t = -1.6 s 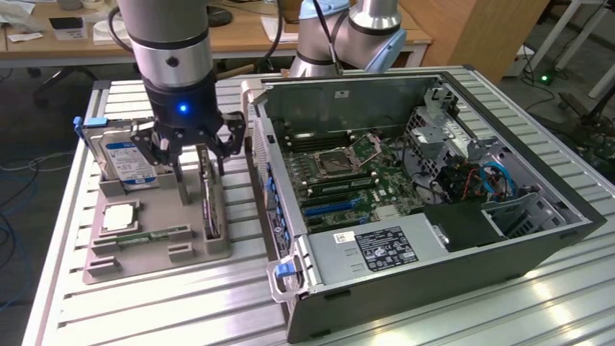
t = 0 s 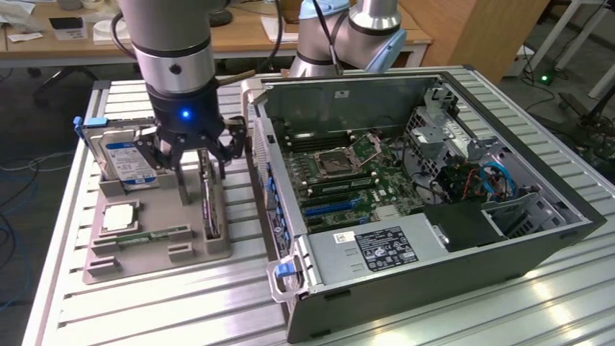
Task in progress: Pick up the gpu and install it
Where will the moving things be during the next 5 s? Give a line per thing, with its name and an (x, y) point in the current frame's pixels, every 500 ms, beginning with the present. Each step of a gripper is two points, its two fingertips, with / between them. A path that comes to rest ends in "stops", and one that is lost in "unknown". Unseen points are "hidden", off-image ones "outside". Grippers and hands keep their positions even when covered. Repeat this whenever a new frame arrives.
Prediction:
gripper: (221, 176)/(184, 182) (222, 177)/(185, 183) (223, 178)/(185, 184) (223, 180)/(186, 185) (224, 181)/(187, 186) (224, 182)/(187, 187) (224, 184)/(188, 189) (225, 185)/(188, 190) stops

